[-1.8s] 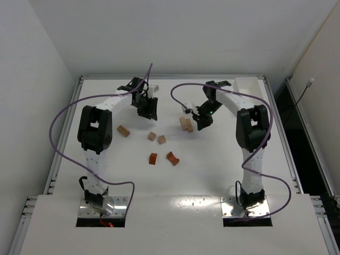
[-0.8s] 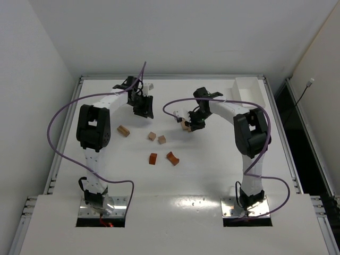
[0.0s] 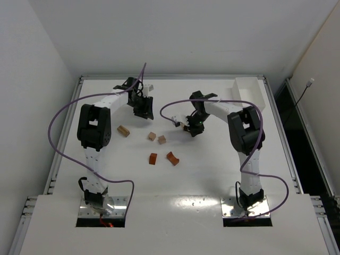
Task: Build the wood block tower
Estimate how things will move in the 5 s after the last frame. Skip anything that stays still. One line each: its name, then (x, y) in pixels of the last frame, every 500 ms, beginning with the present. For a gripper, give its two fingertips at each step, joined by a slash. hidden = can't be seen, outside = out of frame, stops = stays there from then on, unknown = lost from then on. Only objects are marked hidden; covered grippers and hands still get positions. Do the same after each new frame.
robot's left gripper: (149, 118)/(153, 119) (149, 119)/(153, 119) (150, 119)/(154, 119) (150, 119)/(154, 119) (150, 118)/(154, 119) (149, 118)/(153, 119) (148, 119)/(152, 119) (147, 119)/(152, 119) (147, 119)/(152, 119) (143, 121)/(152, 121) (141, 135)/(154, 133)
robot's right gripper: (192, 136)/(192, 135) (193, 137)/(192, 134) (193, 138)/(192, 133) (193, 138)/(192, 132) (196, 142)/(196, 142) (196, 112)/(196, 112) (198, 128)/(198, 128) (196, 129)/(197, 129) (193, 128)/(196, 127) (196, 128)/(196, 128) (224, 109)/(224, 108)

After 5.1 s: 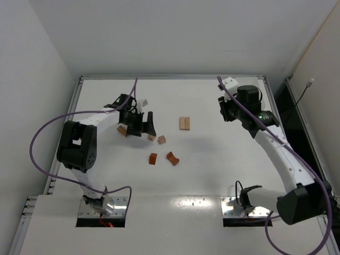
small wooden cube: (152, 137) (152, 137) (152, 137) (161, 140) (173, 144) stops
small wooden cube: (162, 140) (162, 140) (162, 140) (169, 140) (179, 141) stops
robot's left gripper: (143, 136)/(156, 136) (155, 128)/(155, 128) (151, 132)/(151, 132) (154, 141)/(154, 141) (151, 139)/(160, 142) (145, 131)/(153, 133) (135, 129)/(151, 131) (131, 127)/(147, 129) stops
robot's right gripper: (221, 111)/(223, 110) (216, 122)/(219, 120) (214, 124)/(217, 123) (214, 124)/(217, 123) (215, 125)/(219, 123) (209, 128)/(216, 124) (178, 145)/(186, 134) (175, 139)/(186, 132) (180, 139)/(184, 137) (194, 141)/(194, 141) (195, 143)/(195, 143)

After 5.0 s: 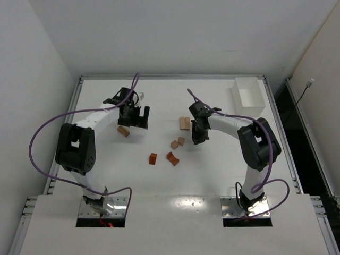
robot's right gripper: (194, 144)/(194, 144) (188, 144)/(189, 144) (185, 145)/(188, 145) (183, 143)/(185, 144) (195, 133)/(195, 133) (174, 142)/(176, 129) (174, 147)/(179, 132) (172, 144)/(179, 130) (171, 147)/(178, 133) (172, 149)/(179, 135) (173, 151)/(180, 138)

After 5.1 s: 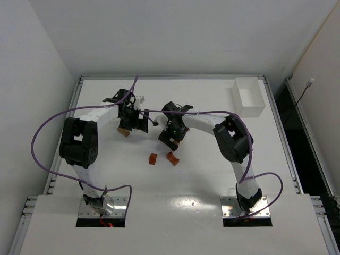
small wooden cube: (178, 139) hidden hidden hidden hidden hidden hidden hidden hidden hidden (186, 118)
robot's right gripper: (173, 150)/(180, 139) (176, 147)/(180, 140) (192, 125)/(193, 116) (191, 124)/(189, 116) (189, 122)/(188, 114) (187, 126)/(187, 119) (187, 127)/(187, 119) (187, 126)/(186, 119) (186, 126)/(186, 119) (187, 127)/(187, 119) (187, 131)/(187, 118)

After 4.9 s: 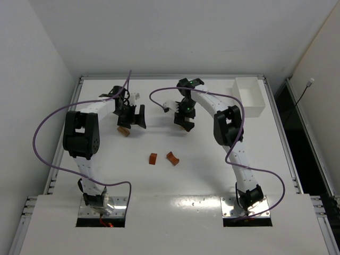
robot's left gripper: (132, 128)/(146, 128) (132, 127)/(146, 127) (133, 127)/(146, 126) (133, 127)/(146, 126) (132, 127)/(146, 126) (132, 126)/(146, 126) (132, 126)/(146, 126) (131, 126)/(145, 126) (131, 128)/(144, 128) (122, 127)/(137, 129) (118, 132)/(132, 131)
robot's right gripper: (187, 131)/(187, 119) (183, 127)/(185, 114) (181, 121)/(183, 108) (194, 91)/(194, 91) (198, 116)/(198, 116) (196, 126)/(196, 126) (194, 126)/(194, 125) (190, 126)/(193, 125) (200, 125)/(200, 125) (198, 110)/(205, 106) (199, 114)/(206, 110)

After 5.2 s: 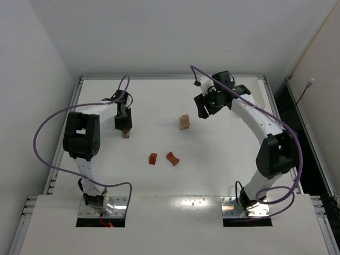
brown striped wooden block: (126, 132) (136, 127) (168, 117) (179, 132) (189, 149) (192, 154) stops
robot's left gripper: (126, 130)/(130, 130) (137, 125)/(141, 125) (169, 112)/(173, 113) (197, 137)/(199, 140) (194, 153)/(197, 155) (195, 142)/(204, 153) (172, 101)/(188, 111) (119, 105)/(136, 106) (116, 105)/(133, 105) (119, 106)/(135, 105) (120, 107)/(136, 106)
robot's right gripper: (199, 116)/(206, 111) (200, 116)/(207, 111) (201, 118)/(209, 113) (227, 107)/(237, 103) (229, 120)/(240, 111) (231, 129)/(242, 115) (220, 135)/(226, 118) (200, 143)/(195, 130) (197, 151)/(191, 141) (195, 155)/(188, 146) (195, 158)/(190, 151)

